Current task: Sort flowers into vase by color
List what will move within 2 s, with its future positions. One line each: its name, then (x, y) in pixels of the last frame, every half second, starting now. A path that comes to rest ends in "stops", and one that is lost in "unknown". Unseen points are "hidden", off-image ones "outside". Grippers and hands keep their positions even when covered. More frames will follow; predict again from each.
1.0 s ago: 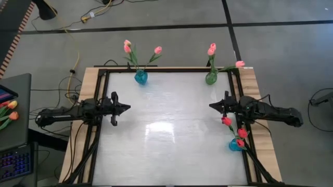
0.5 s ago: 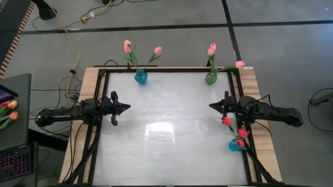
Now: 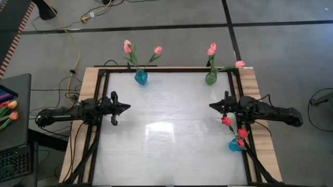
black office chair: hidden hidden (313, 144) (298, 98) (276, 64)

